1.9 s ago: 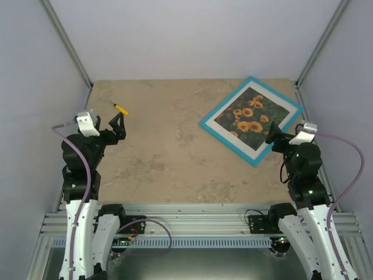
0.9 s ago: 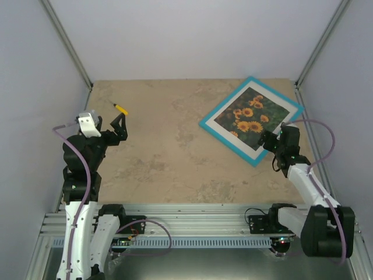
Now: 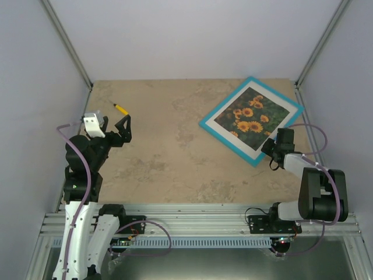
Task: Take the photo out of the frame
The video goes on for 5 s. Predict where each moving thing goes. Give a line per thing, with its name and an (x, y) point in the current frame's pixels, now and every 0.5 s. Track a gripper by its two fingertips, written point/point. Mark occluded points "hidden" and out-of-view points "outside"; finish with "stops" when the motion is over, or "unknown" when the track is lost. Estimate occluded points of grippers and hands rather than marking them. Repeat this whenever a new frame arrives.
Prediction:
blue picture frame with flower photo: (252, 118) (250, 118) (242, 121) (216, 128) (196, 137) stops
robot's left gripper: (107, 117)/(129, 116) (108, 118)/(130, 116) (109, 118)/(131, 116) (118, 121)/(137, 116) (139, 135)/(158, 128) (147, 149)/(166, 145) (151, 154)/(166, 151) (153, 154)/(166, 151) (155, 155)/(167, 153) (157, 155)/(165, 153) (160, 154)/(165, 153)
robot's right gripper: (265, 144)/(273, 149) (265, 147)/(271, 150) (263, 149)/(267, 152) (245, 150)/(249, 152) (230, 150)/(234, 150) (230, 148)/(234, 148) (230, 148)/(234, 148) (230, 148)/(234, 148) (230, 149)/(235, 149) (226, 149)/(236, 148) (214, 154)/(230, 148)

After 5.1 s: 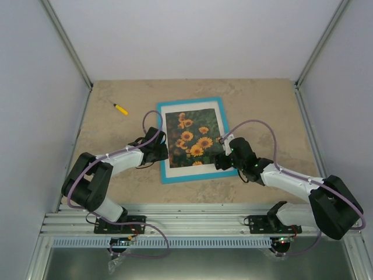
blue picture frame with flower photo: (194, 138) (191, 139) (190, 136) (189, 135) (190, 134) (190, 130) (189, 124) (180, 110) (188, 114) (191, 121) (192, 127)
robot's left gripper: (160, 154)/(164, 153) (157, 153)/(161, 153) (154, 148)/(158, 147) (153, 147)/(157, 147) (153, 146)/(157, 145) (145, 138)/(152, 135) (125, 131)/(140, 123) (119, 137)/(134, 126) (134, 143)/(146, 132) (146, 155)/(156, 143) (153, 159)/(161, 146)
robot's right gripper: (211, 156)/(227, 149) (194, 171)/(209, 154) (188, 187)/(198, 166) (187, 180)/(193, 164) (187, 172)/(190, 164) (189, 167)/(191, 163) (190, 158)/(193, 153) (200, 138)/(206, 134) (211, 132)/(215, 130) (215, 139)/(218, 140) (214, 145)/(216, 148)

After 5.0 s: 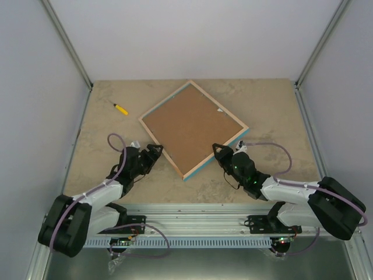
blue picture frame with flower photo: (192, 127) (187, 134) (186, 139) (185, 139) (185, 139) (185, 140) (185, 141) (187, 141) (191, 140) stops
robot's left gripper: (154, 158)/(162, 146) (160, 157)/(163, 149) (161, 157)/(162, 152) (161, 155)/(162, 151) (160, 155)/(162, 152) (160, 157)/(162, 154) (160, 160)/(163, 155) (156, 157)/(163, 150) (158, 149)/(169, 142) (156, 148)/(169, 141) (143, 145)/(158, 136)
robot's right gripper: (214, 145)/(215, 148) (211, 150)/(212, 154) (212, 158)/(218, 167) (220, 151)/(232, 163) (216, 131)/(233, 135) (214, 131)/(231, 132) (214, 140)/(229, 140) (215, 149)/(230, 148) (218, 159)/(233, 158) (217, 162)/(233, 161) (221, 155)/(238, 154)

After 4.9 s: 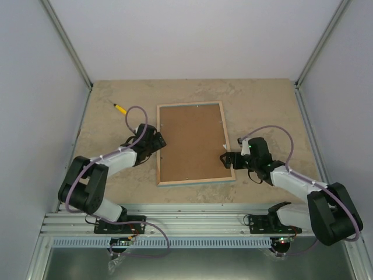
yellow-handled screwdriver: (119, 108) (119, 108) hidden (119, 109) (120, 110) (124, 115) (140, 117) (161, 128) (178, 135) (187, 135) (188, 133)
robot's left gripper: (146, 147)/(162, 138) (122, 128)/(138, 116) (114, 117)/(127, 107) (114, 115)/(123, 108) (120, 114)/(122, 112) (124, 117)/(126, 115) (139, 122)/(141, 120) (159, 132)/(161, 131) (177, 141)/(179, 140) (188, 143)/(190, 142) (191, 143)/(193, 142)
robot's right gripper: (220, 157)/(237, 156) (224, 153)/(242, 151) (225, 151)/(242, 148) (225, 151)/(242, 148) (225, 151)/(242, 148) (225, 150)/(242, 147) (224, 150)/(241, 146) (217, 151)/(232, 144) (200, 158)/(213, 149) (186, 153)/(197, 144) (189, 149)/(194, 146)

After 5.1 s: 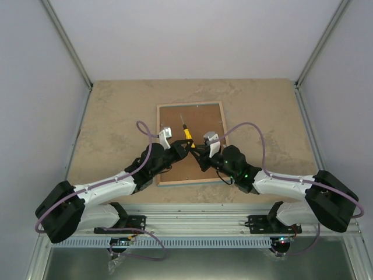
yellow-handled screwdriver: (187, 133) (186, 134) (185, 139) (183, 145) (181, 147) (181, 147) (182, 146) (182, 145) (180, 141) (178, 150) (177, 159)
robot's left gripper: (191, 142)/(192, 141) (184, 141)/(191, 137) (183, 140)/(187, 137) (182, 142)/(183, 141) (181, 144)/(182, 143) (182, 145)/(183, 144) (182, 145)/(183, 143) (170, 142)/(173, 138) (144, 141)/(155, 134) (146, 149)/(158, 143) (153, 150)/(161, 147)
robot's right gripper: (190, 148)/(193, 146) (192, 147)/(194, 145) (190, 155)/(192, 152) (189, 158)/(191, 155) (186, 156)/(192, 148) (181, 153)/(187, 146) (182, 149)/(184, 146) (184, 150)/(187, 147) (183, 145)/(185, 142) (181, 155)/(183, 151) (181, 164)/(183, 161)

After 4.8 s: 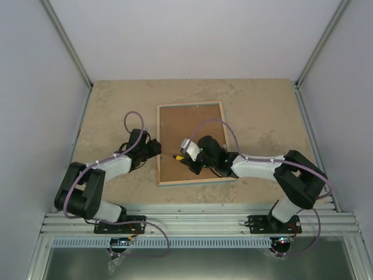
blue picture frame with flower photo: (194, 142) (194, 142) (194, 142) (194, 142) (194, 141) (193, 141) (193, 140) (192, 138) (198, 133) (201, 132) (202, 131)
yellow-handled screwdriver: (177, 157) (176, 162) (175, 162) (174, 162) (173, 163) (172, 163) (171, 163) (169, 162) (175, 158) (181, 161) (186, 160)
robot's left gripper: (150, 149)/(160, 145) (155, 149)/(160, 148) (157, 149)/(160, 148) (157, 149)/(160, 148) (157, 149)/(160, 148) (158, 149)/(161, 148) (158, 148)/(160, 146) (157, 146)/(159, 145) (162, 147)/(163, 147) (159, 148)/(166, 145) (161, 134)/(170, 131)
robot's right gripper: (181, 161)/(183, 157) (180, 165)/(181, 162) (178, 165)/(180, 162) (177, 165)/(179, 162) (176, 165)/(178, 163) (175, 167)/(178, 164) (173, 166)/(176, 164) (171, 165)/(174, 163) (175, 161)/(178, 159) (181, 166)/(185, 164) (188, 165)/(191, 163)

